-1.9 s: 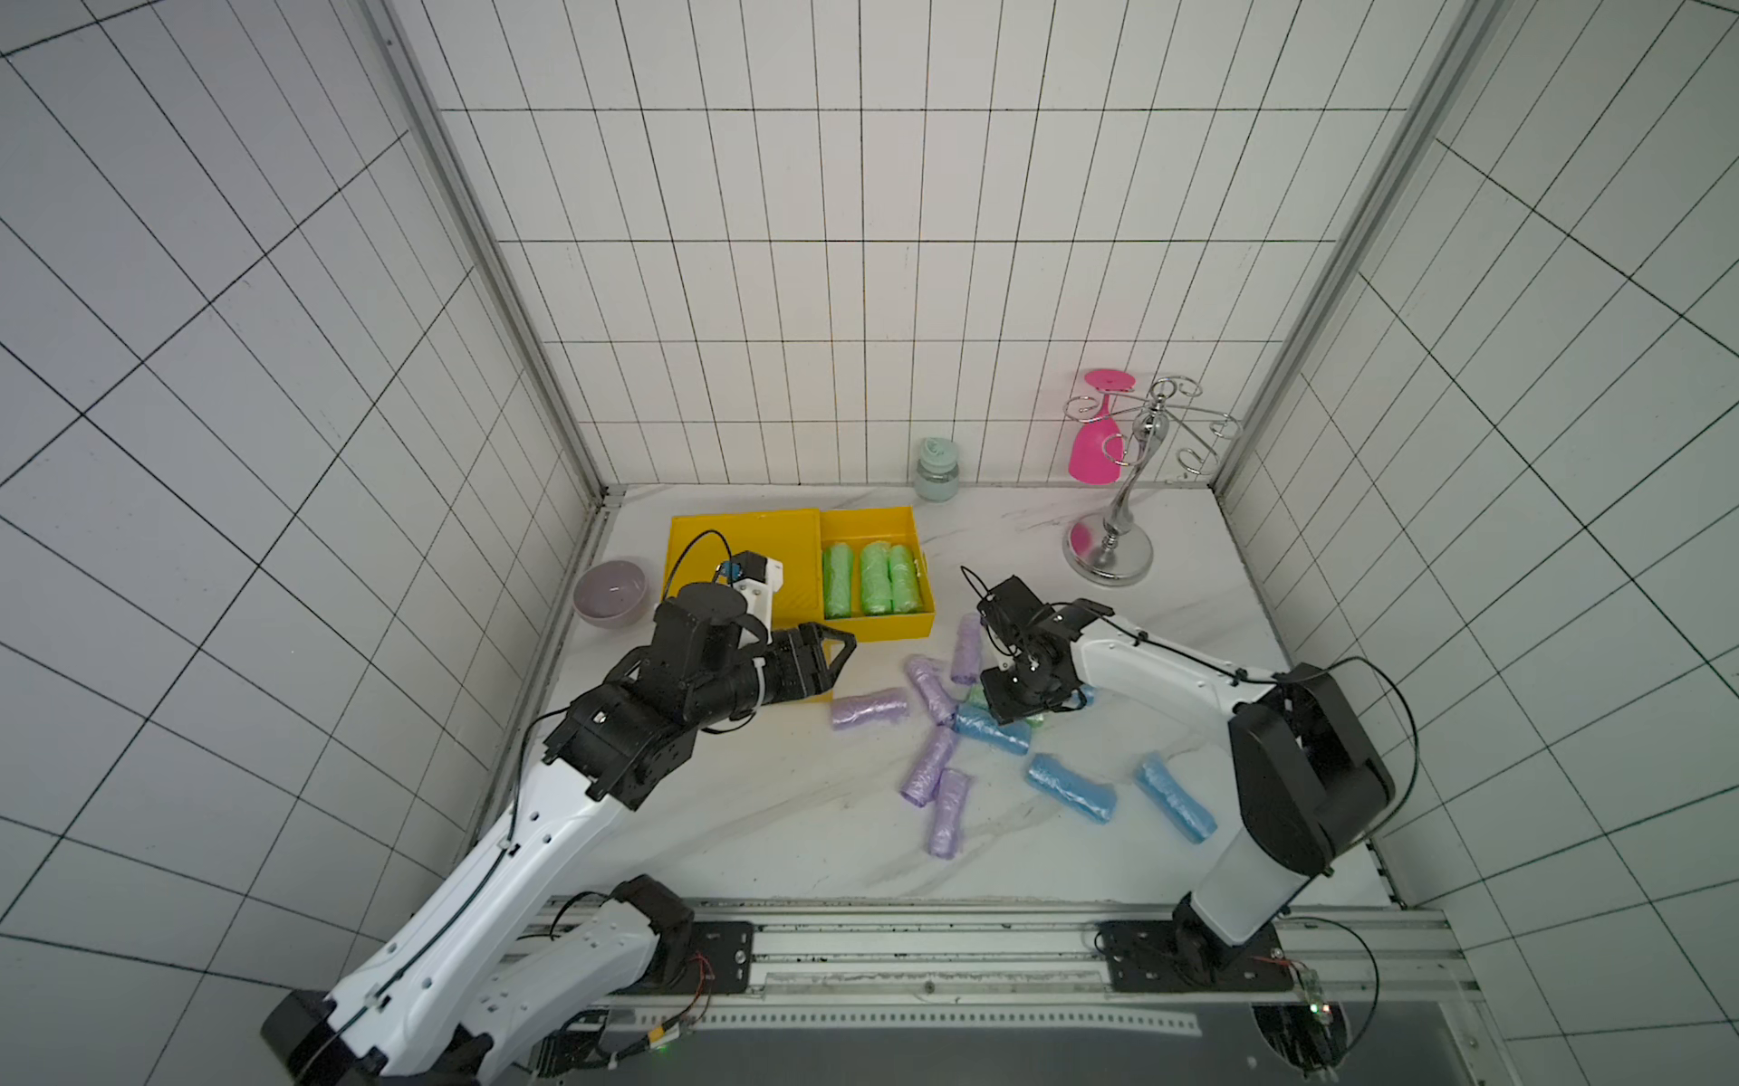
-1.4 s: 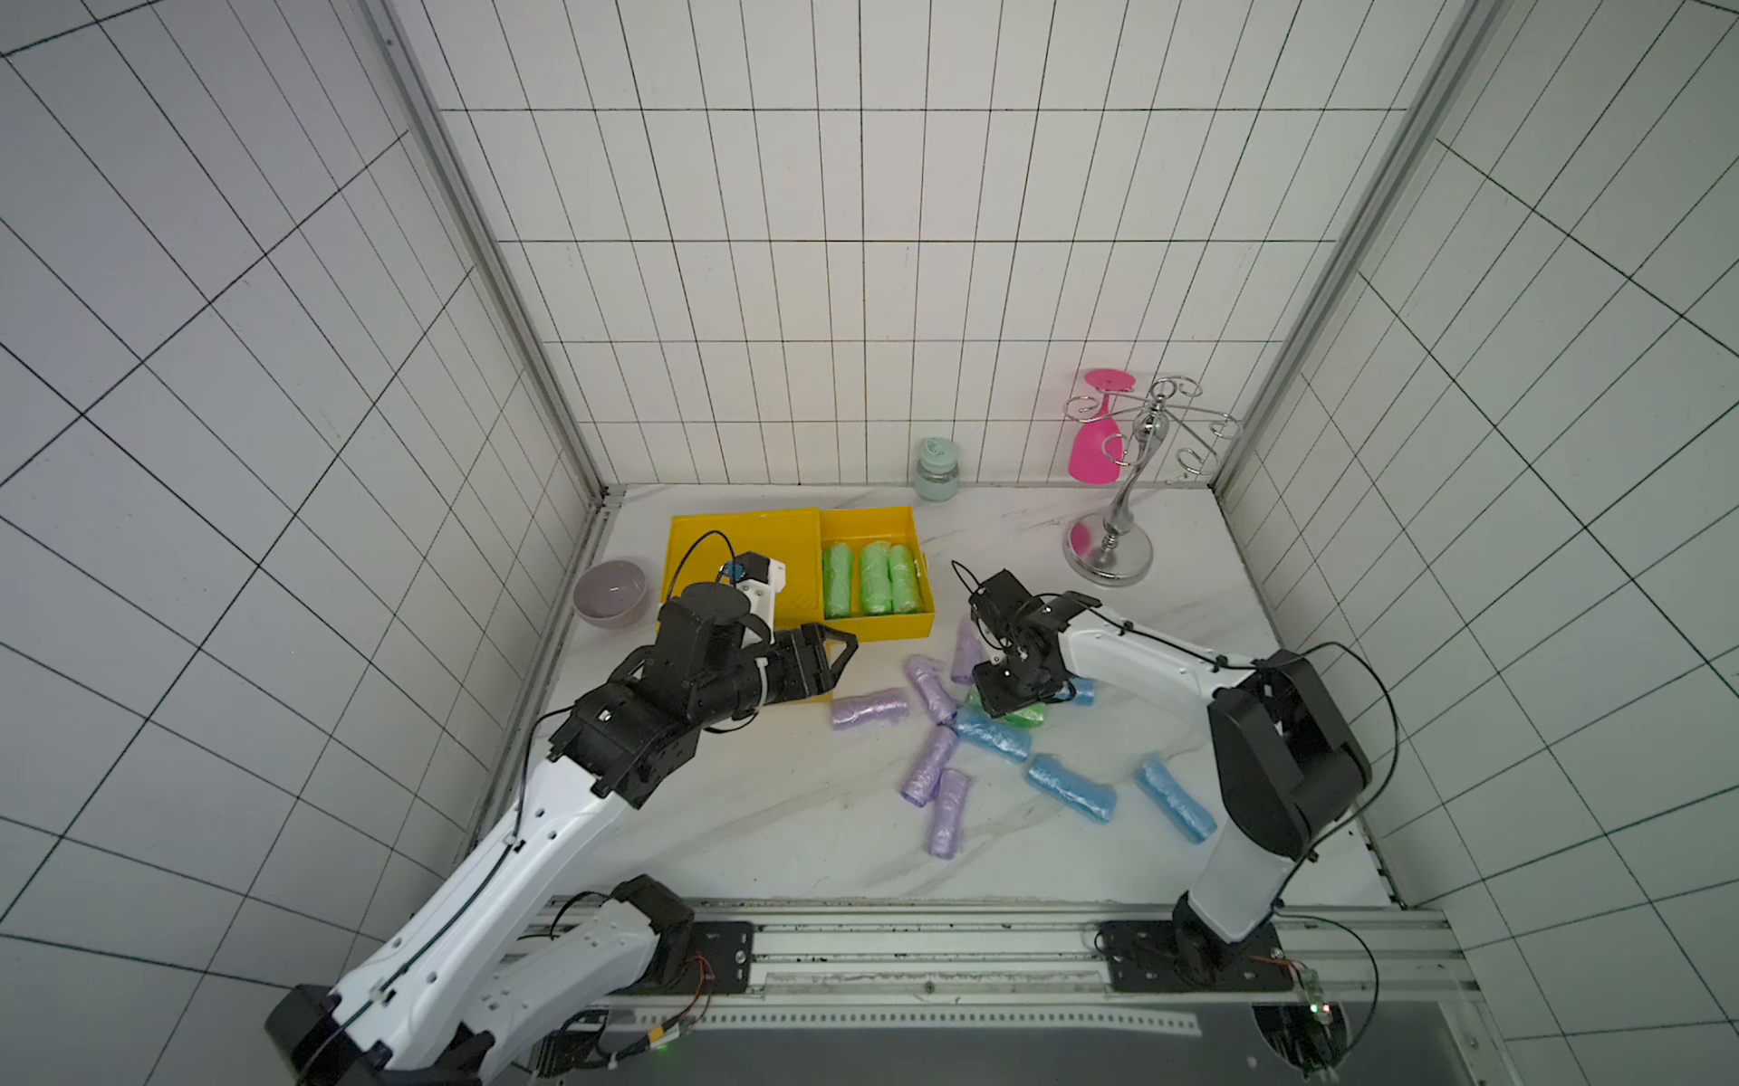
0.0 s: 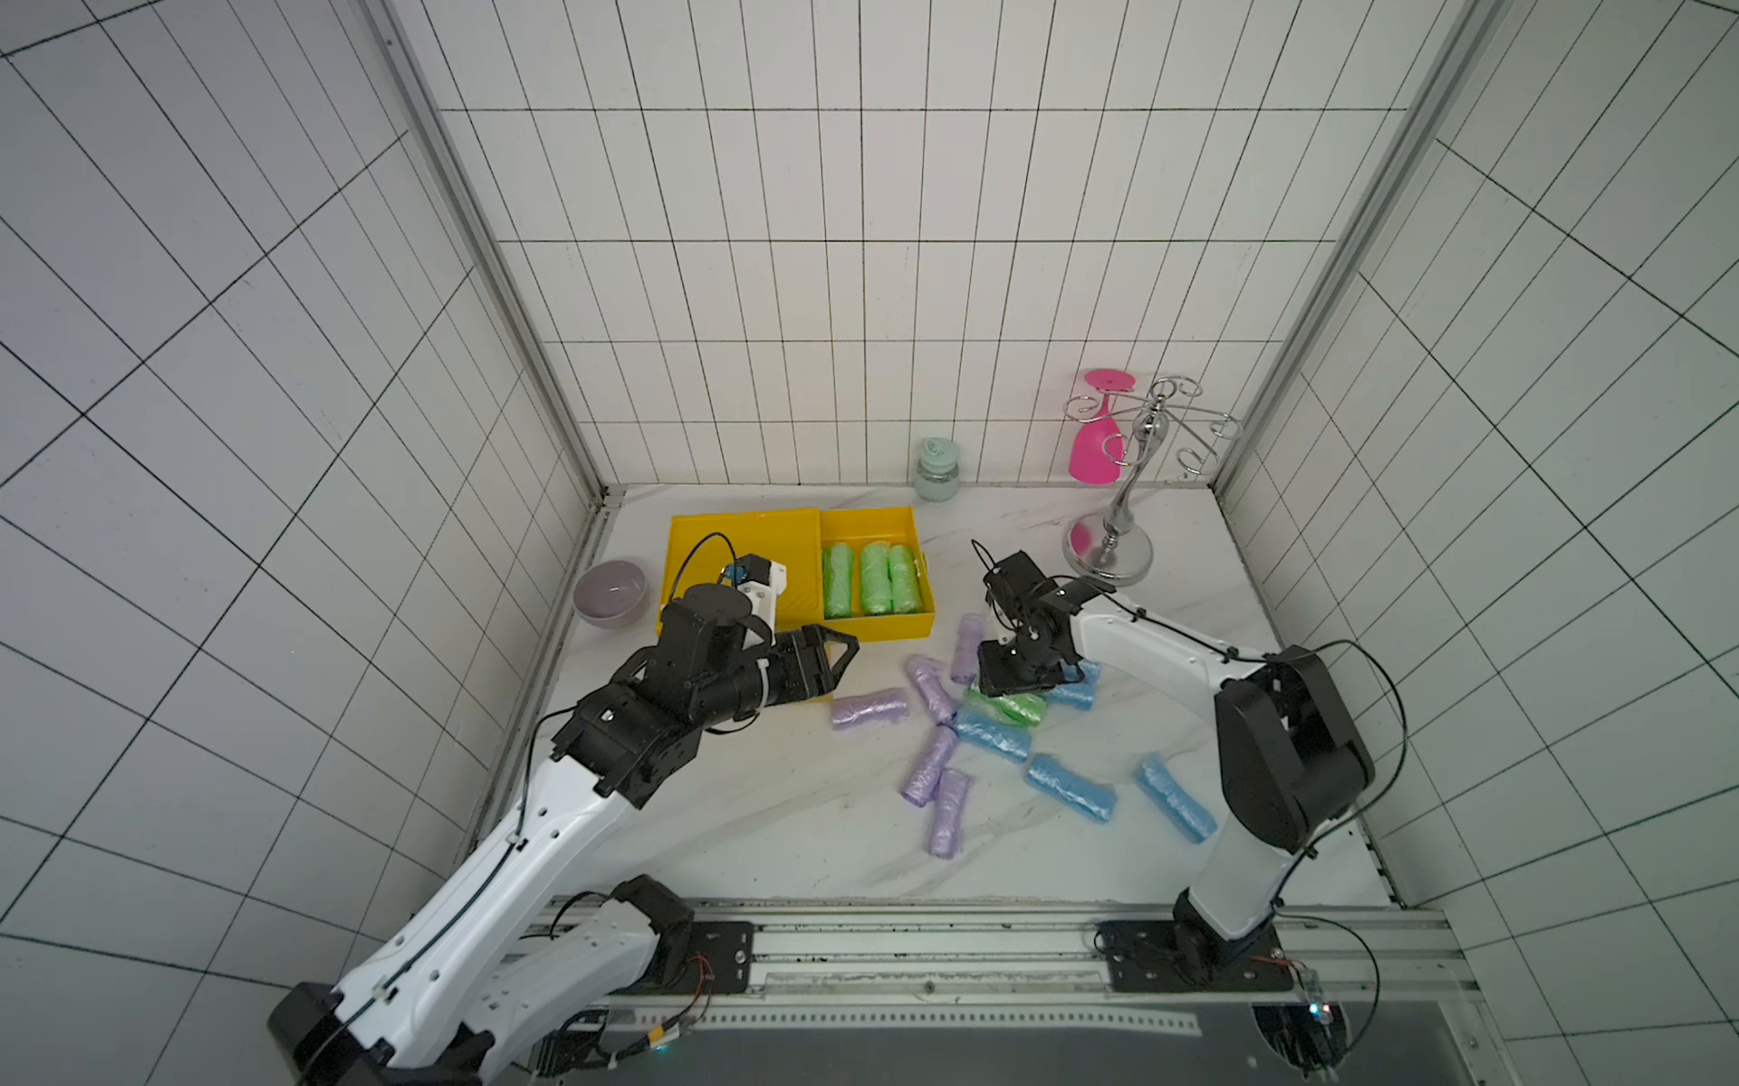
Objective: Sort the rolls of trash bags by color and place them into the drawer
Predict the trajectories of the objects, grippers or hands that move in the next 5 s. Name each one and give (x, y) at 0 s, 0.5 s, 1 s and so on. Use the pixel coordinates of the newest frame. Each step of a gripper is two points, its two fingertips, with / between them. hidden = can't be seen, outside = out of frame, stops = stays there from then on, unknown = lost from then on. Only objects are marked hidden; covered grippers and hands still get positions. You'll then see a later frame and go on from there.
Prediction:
green trash bag roll: (1005, 703) (1005, 703) (1008, 702) (1012, 698) (1021, 692) (972, 649) (884, 581) (862, 565) stops
robot's left gripper: (816, 653)/(855, 644) (819, 652)/(857, 642) (819, 653)/(857, 644) (818, 653)/(857, 644) (818, 649)/(857, 640) (753, 565)/(794, 551) (694, 545)/(733, 525) (696, 559)/(735, 538) stops
robot's right gripper: (983, 689)/(1012, 686) (986, 686)/(1014, 680) (986, 695)/(1015, 686) (992, 692)/(1010, 686) (1006, 695)/(1014, 693) (1002, 602)/(1008, 602) (890, 549)/(892, 550) (858, 542)/(864, 547) (864, 536)/(873, 540) (842, 553)/(844, 554) (847, 559)/(851, 560)

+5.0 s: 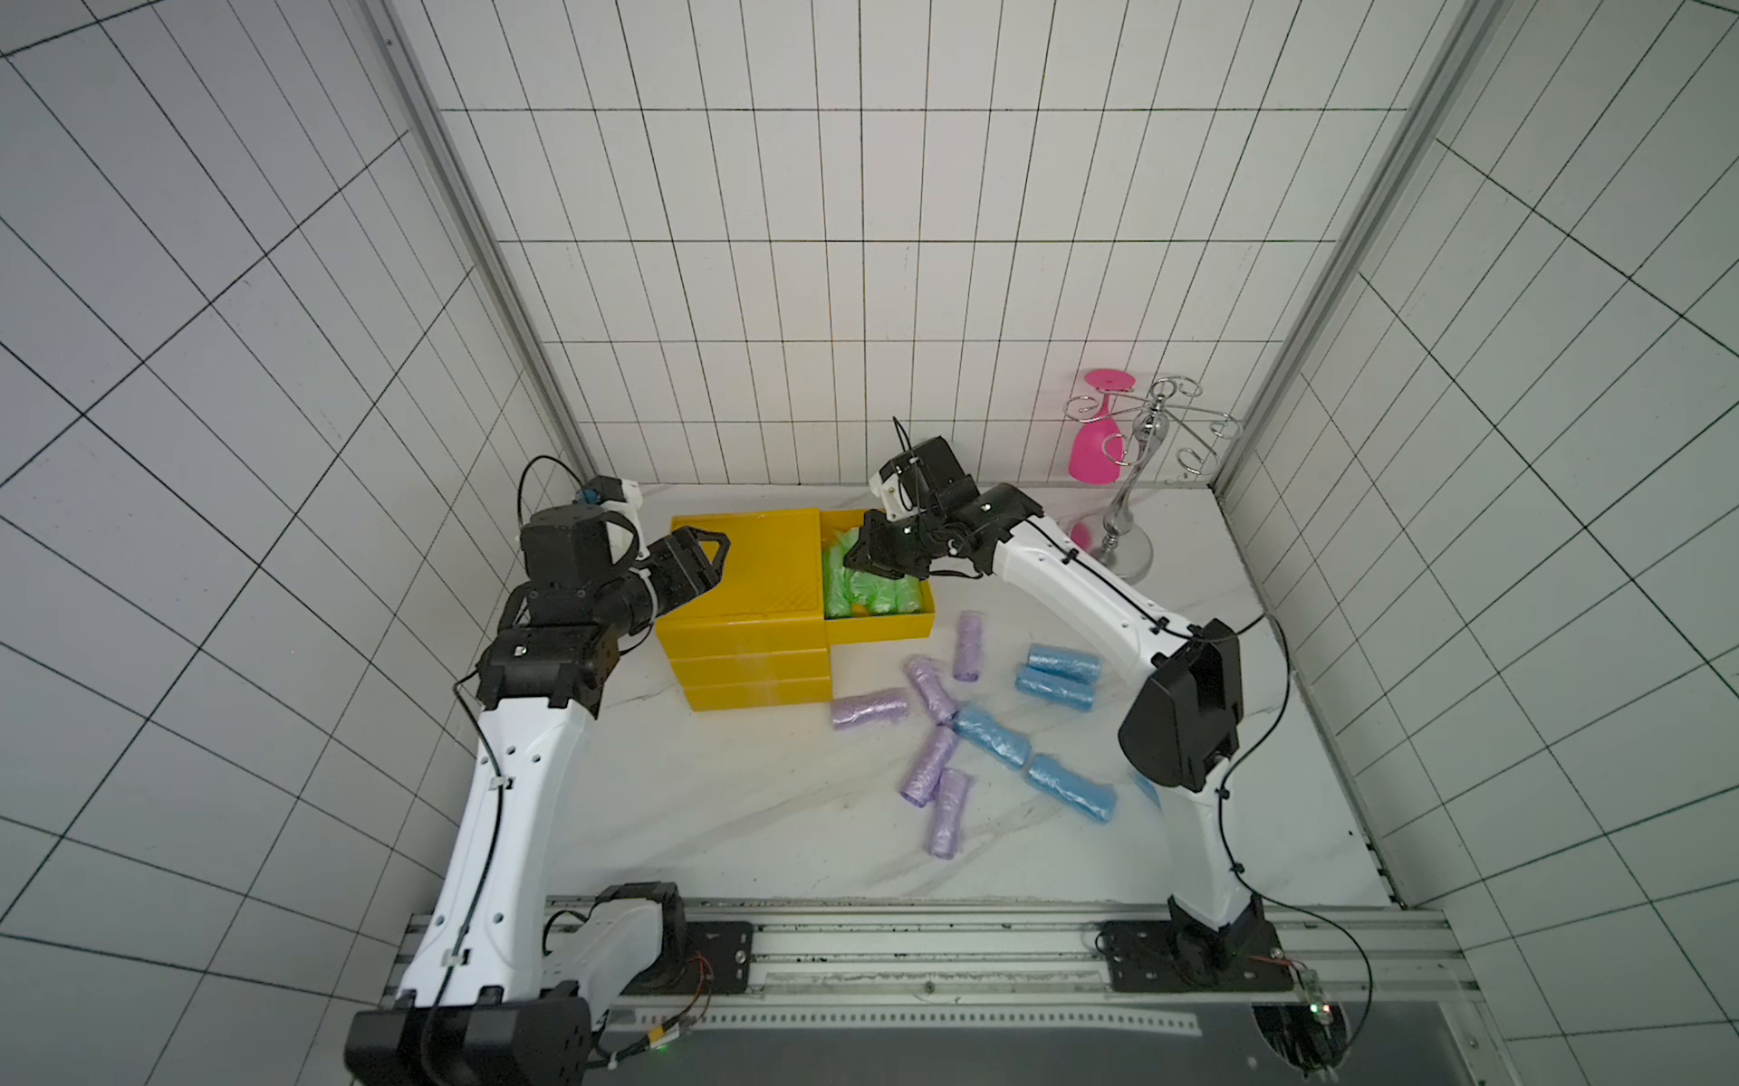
yellow drawer: (875, 573) (875, 573) (875, 573) (854, 575) (793, 578) hidden hidden hidden hidden hidden hidden
robot's left gripper: (686, 561)/(724, 540) (650, 579)/(686, 552) (659, 580)/(691, 552) (669, 570)/(699, 544) (676, 566)/(705, 540) (682, 565)/(710, 540) (677, 572)/(707, 546) (644, 583)/(679, 558) (650, 614)/(685, 589) stops
robot's right gripper: (847, 559)/(851, 560) (942, 520)/(945, 521) (945, 578)/(947, 578) (909, 579)/(911, 579) (852, 587)/(854, 587) (824, 591)/(827, 591) (851, 577)/(866, 579) (828, 575)/(847, 581) (823, 596)/(841, 603) (821, 600)/(833, 604) (858, 594)/(860, 595)

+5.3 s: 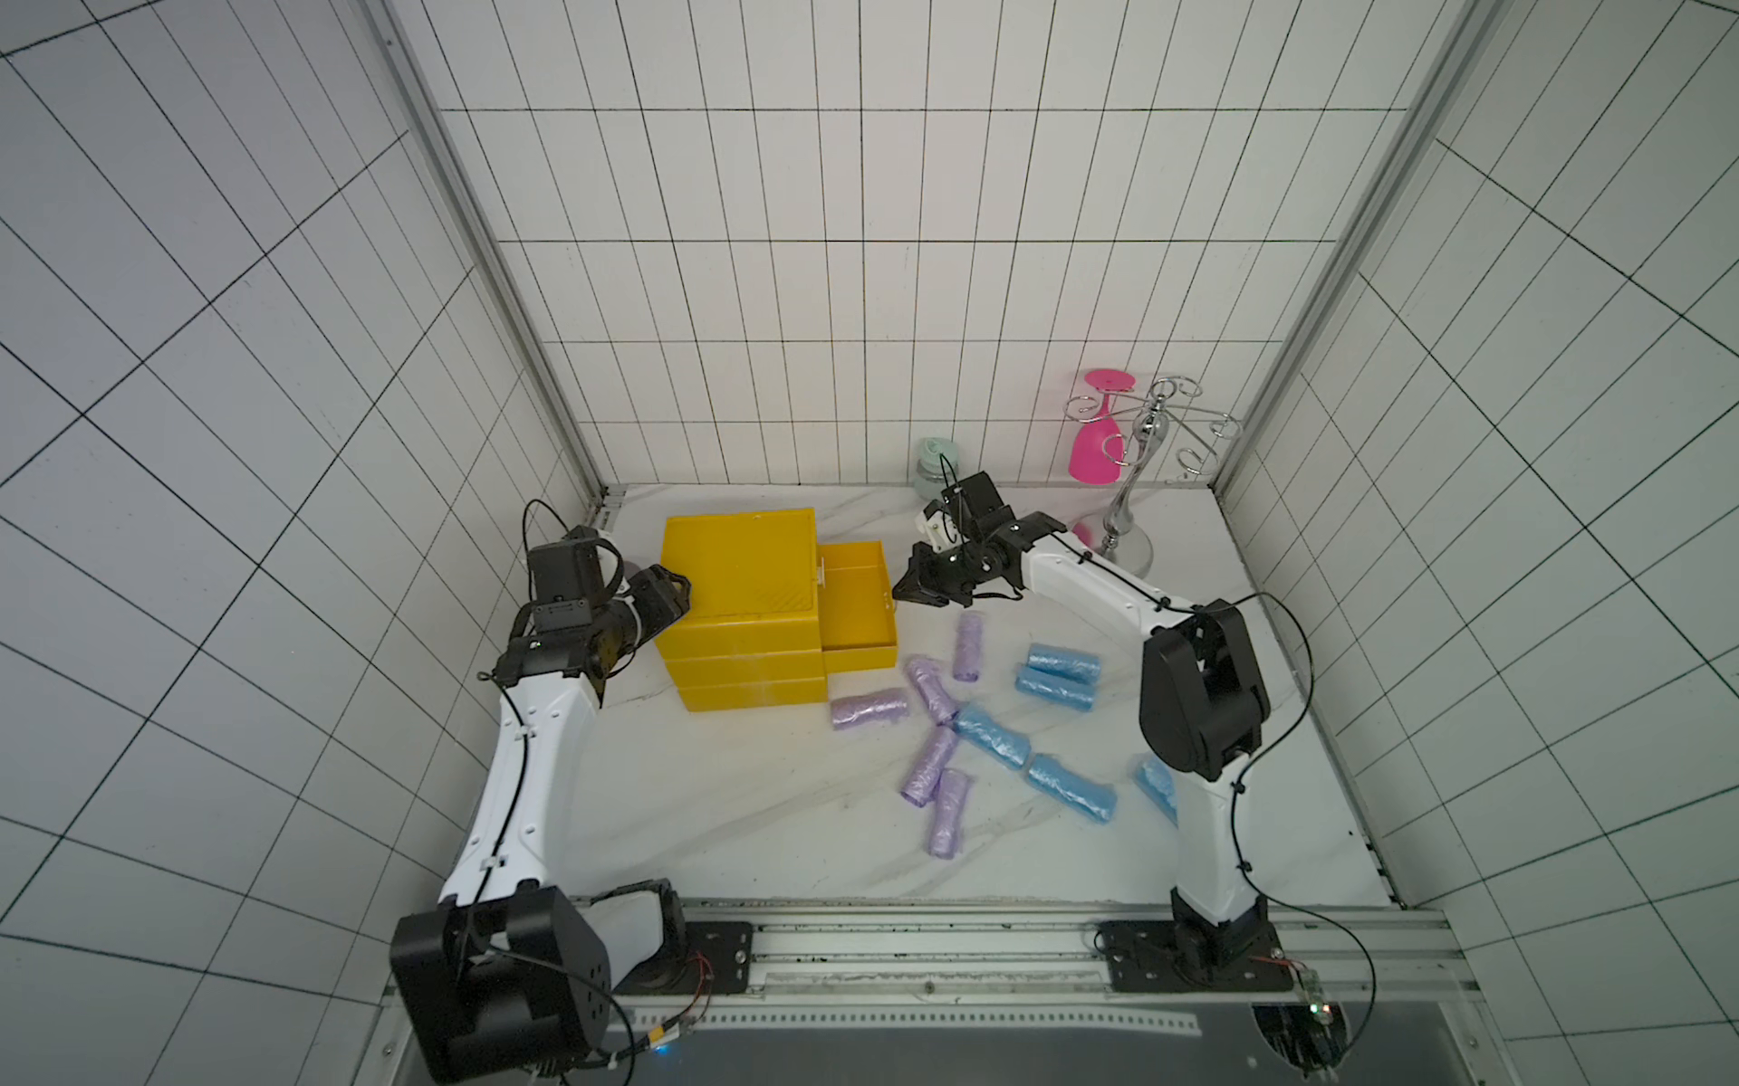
blue trash bag roll: (992, 733) (992, 733) (992, 733) (992, 733) (991, 734) (989, 738) (986, 738) (991, 659) (896, 602) (848, 598) (837, 603)
robot's left gripper: (654, 607)/(685, 584) (654, 607)/(685, 584) (652, 608)/(684, 584) (681, 597)/(717, 577) (749, 652)/(787, 639) (746, 661)/(784, 646) (748, 661)/(786, 646) (694, 603)/(733, 583) (669, 585)/(705, 562) (650, 580)/(686, 556) (650, 590)/(685, 566)
robot's right gripper: (898, 591)/(899, 592) (917, 590)/(918, 590) (922, 561)/(941, 568) (974, 622)/(1006, 624) (983, 731)/(1013, 724) (978, 740)/(1007, 733) (984, 736)/(993, 734) (997, 665)/(1006, 664) (890, 588)/(898, 589) (843, 597)/(850, 600) (825, 592)/(846, 602)

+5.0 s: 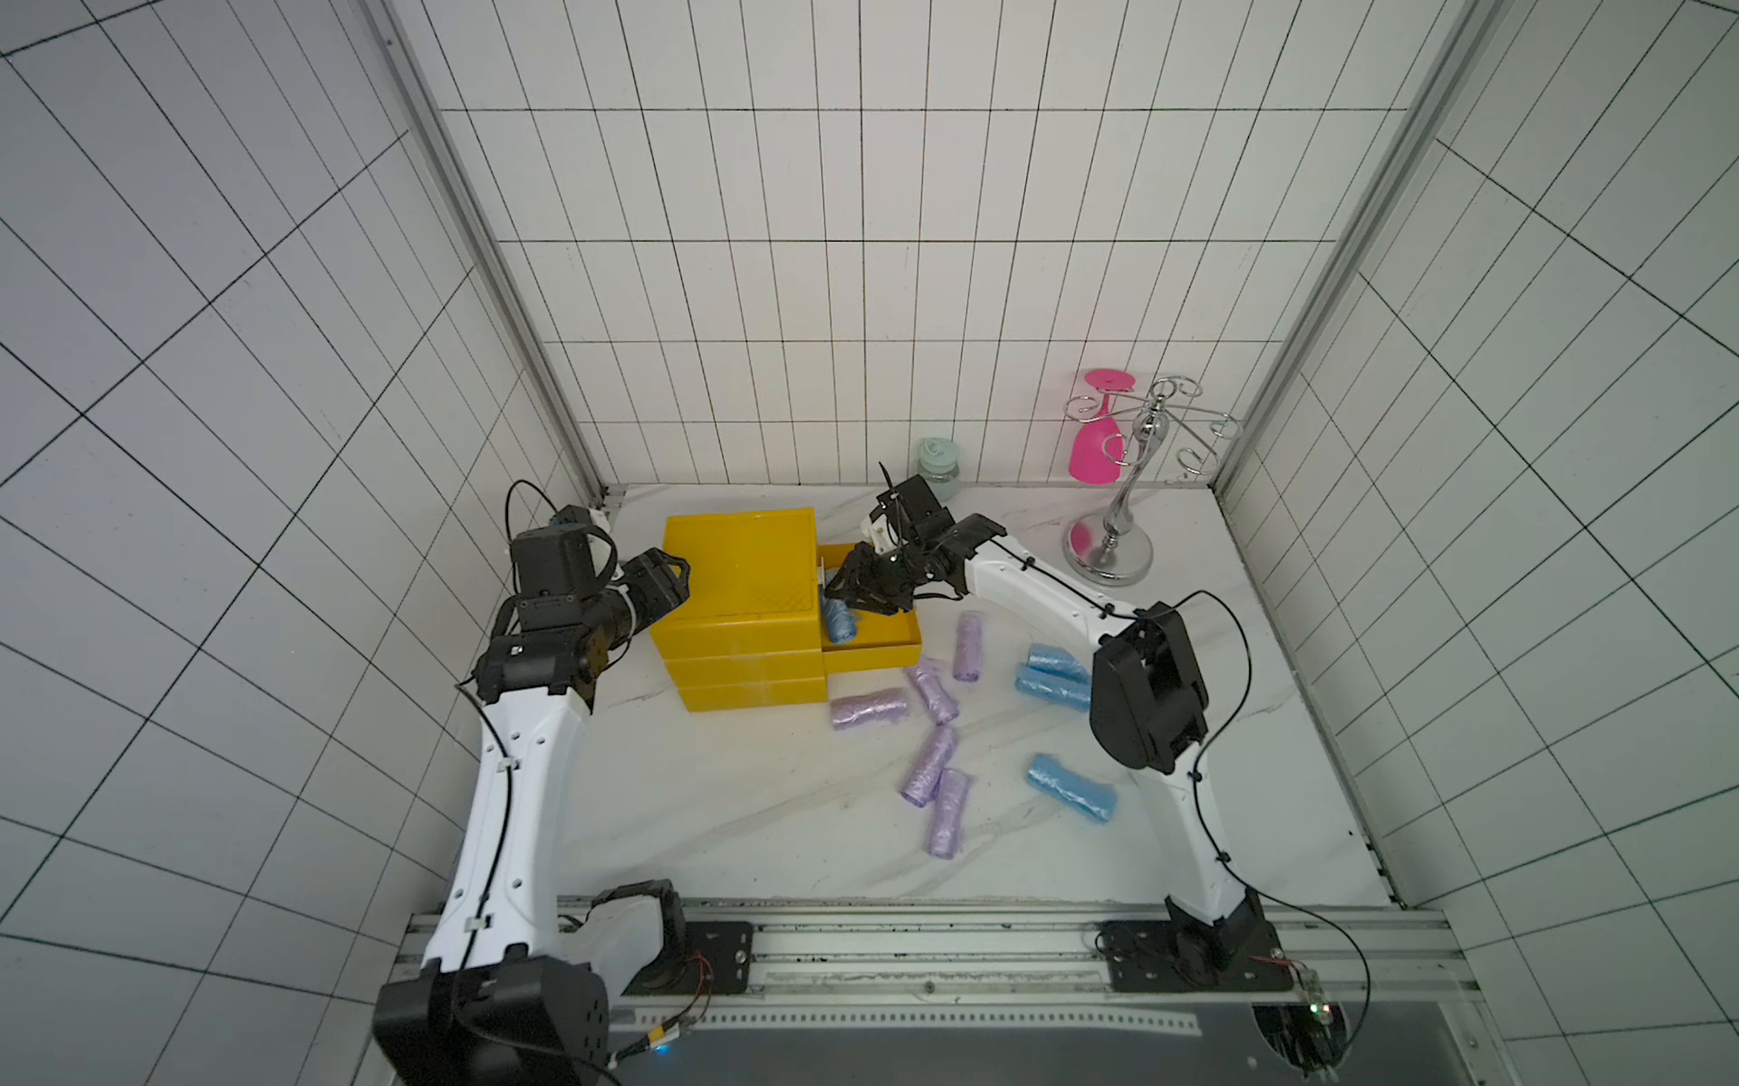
blue trash bag roll: (1071, 787) (1071, 787) (1071, 787) (1071, 787) (1071, 787) (1059, 803) (1043, 797) (997, 725) (927, 641) (894, 618) (869, 603)
robot's left gripper: (649, 590)/(685, 566) (650, 589)/(685, 565) (679, 585)/(716, 566) (749, 632)/(786, 619) (759, 650)/(796, 636) (763, 652)/(799, 638) (762, 656)/(798, 642) (724, 632)/(763, 616) (689, 575)/(726, 555) stops
robot's right gripper: (826, 592)/(846, 602) (838, 548)/(857, 555) (918, 582)/(946, 585) (1002, 702)/(1051, 703) (1017, 764)/(1073, 767) (1014, 792)/(1062, 792) (1032, 801)/(1046, 800) (986, 703)/(1000, 703) (890, 605)/(901, 605) (860, 581)/(870, 581) (850, 599)/(861, 600)

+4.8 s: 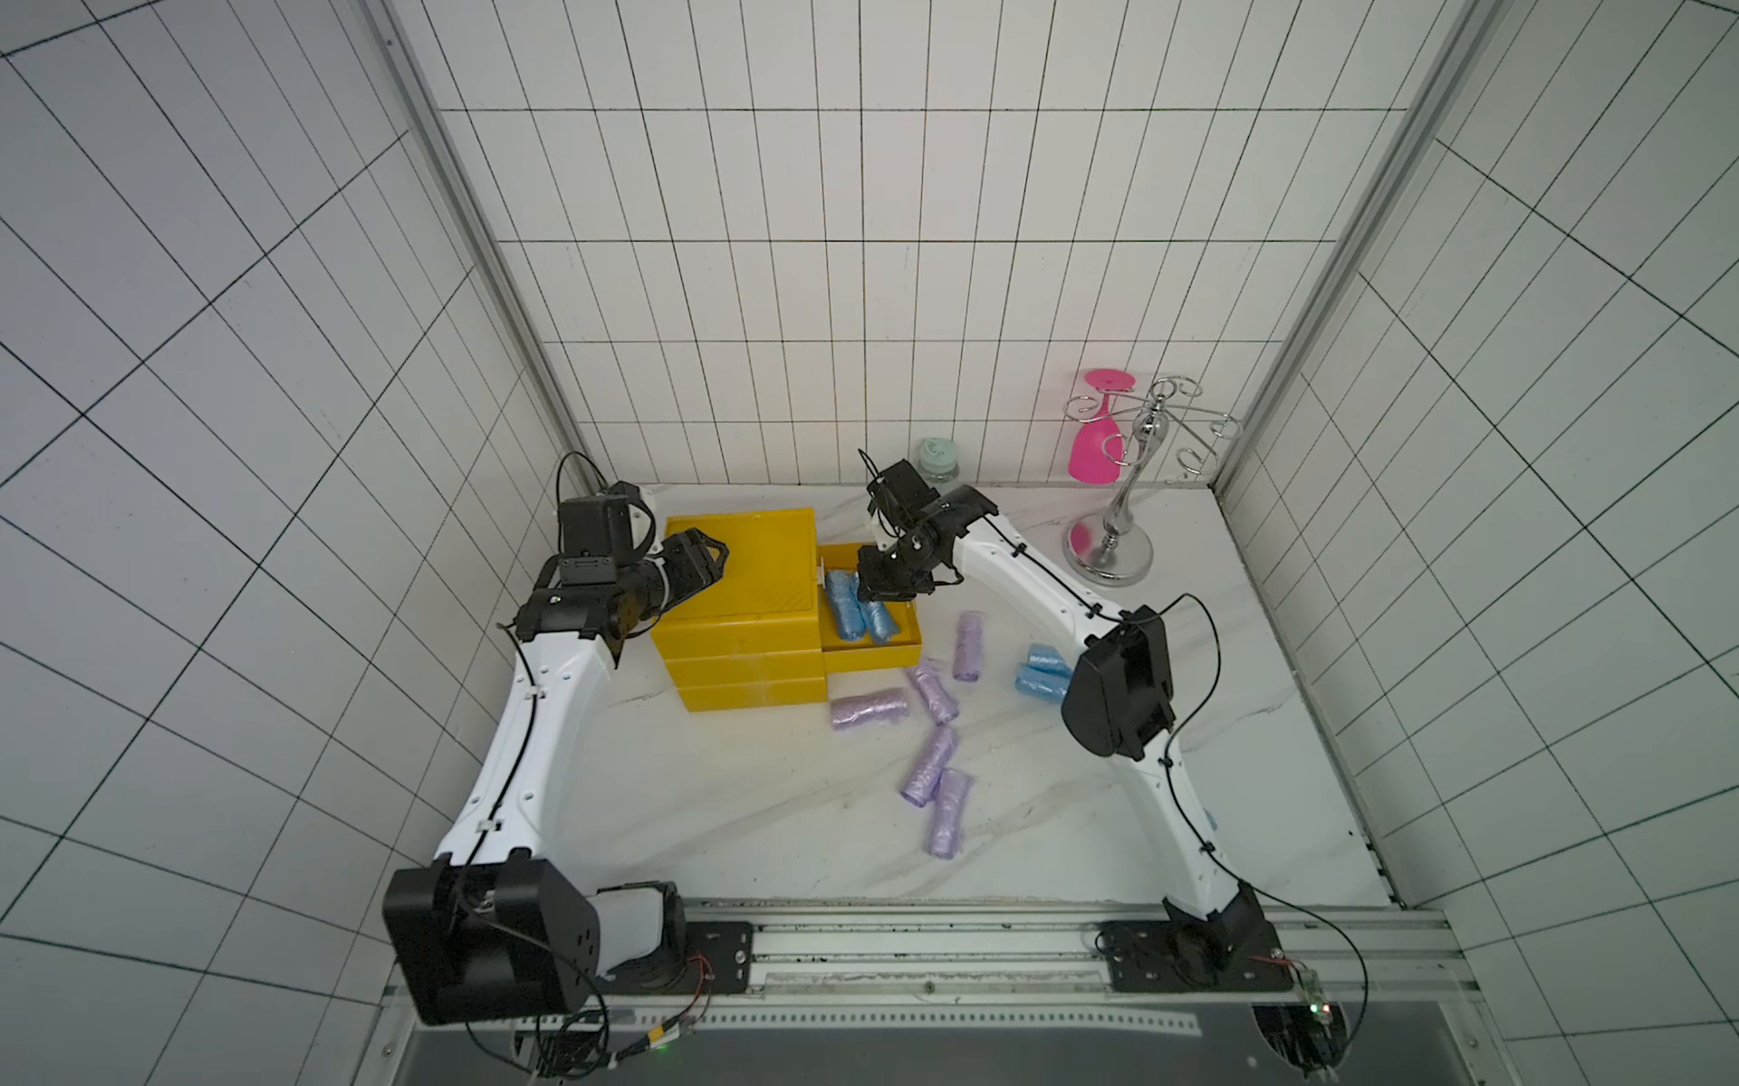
blue trash bag roll: (1057, 687) (1057, 687) (1057, 687) (1057, 687) (1057, 687) (1059, 688) (1059, 697) (1058, 716) (1050, 716) (1004, 648) (924, 606)
robot's left gripper: (690, 570)/(724, 549) (691, 568)/(725, 548) (693, 568)/(726, 548) (726, 562)/(762, 547) (785, 623)/(823, 613) (783, 636)/(820, 624) (787, 635)/(823, 623) (790, 634)/(826, 623) (786, 606)/(825, 596) (701, 564)/(742, 547) (664, 560)/(708, 543)
robot's right gripper: (860, 596)/(871, 596) (828, 589)/(847, 594) (846, 560)/(876, 564) (936, 576)/(972, 575) (1021, 677)/(1067, 673) (1020, 684)/(1067, 677) (1021, 694)/(1066, 688) (1039, 713)/(1054, 712) (1039, 704)/(1053, 704) (991, 613)/(1003, 615) (902, 576)/(912, 579)

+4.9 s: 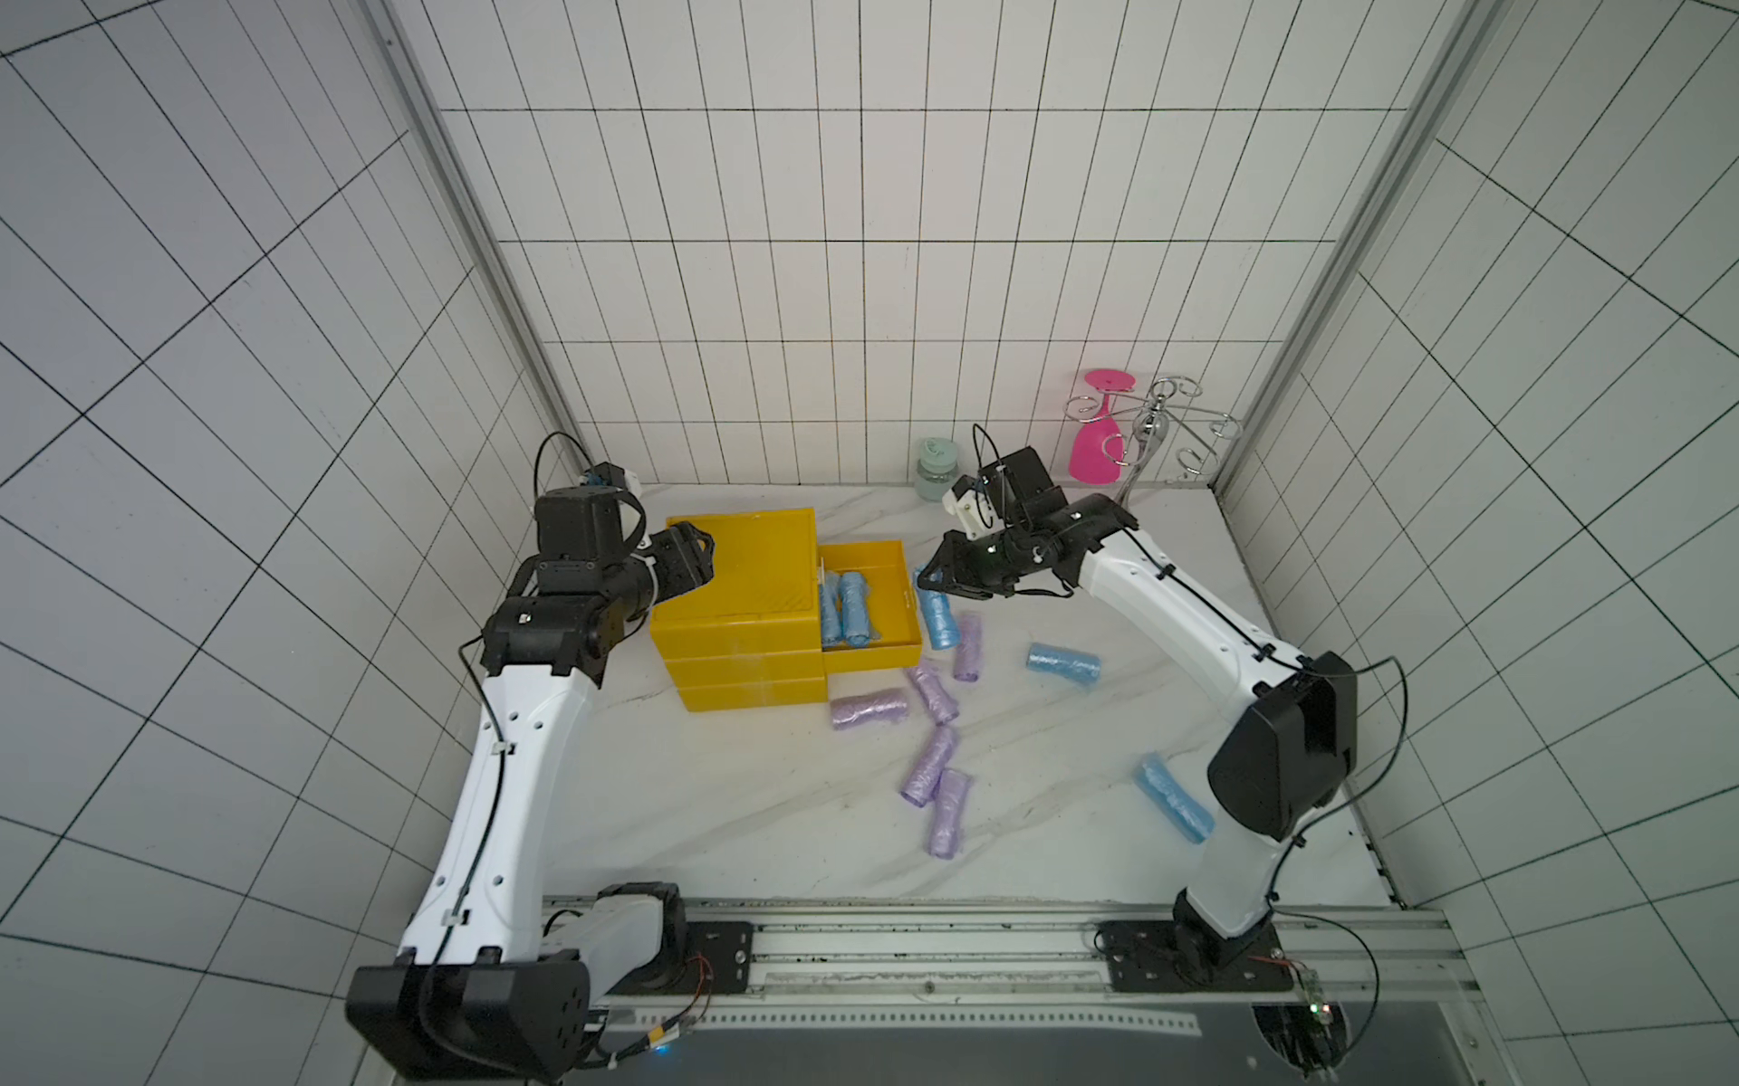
blue trash bag roll: (935, 611) (880, 586) (884, 602) stops
blue trash bag roll: (1062, 662) (1062, 662) (1062, 662) (1062, 662) (1062, 662) (1062, 662) (1062, 662) (1058, 655) (1045, 635) (1030, 614) (917, 586)
robot's left gripper: (666, 559)/(710, 542) (669, 568)/(712, 550) (683, 568)/(723, 550) (733, 572)/(772, 557) (769, 594)/(808, 583) (789, 626)/(825, 614) (793, 624)/(828, 612) (793, 626)/(829, 615) (792, 627)/(827, 616) (746, 603)/(784, 590) (676, 577)/(721, 562)
robot's right gripper: (920, 583)/(931, 585) (867, 559)/(878, 561) (861, 575)/(883, 581) (875, 548)/(904, 553) (995, 630)/(1037, 635) (1075, 677)/(1119, 699) (1046, 655)/(1084, 691) (1041, 640)/(1074, 673) (1044, 636)/(1056, 645) (1022, 602)/(1033, 608) (901, 553)/(914, 553)

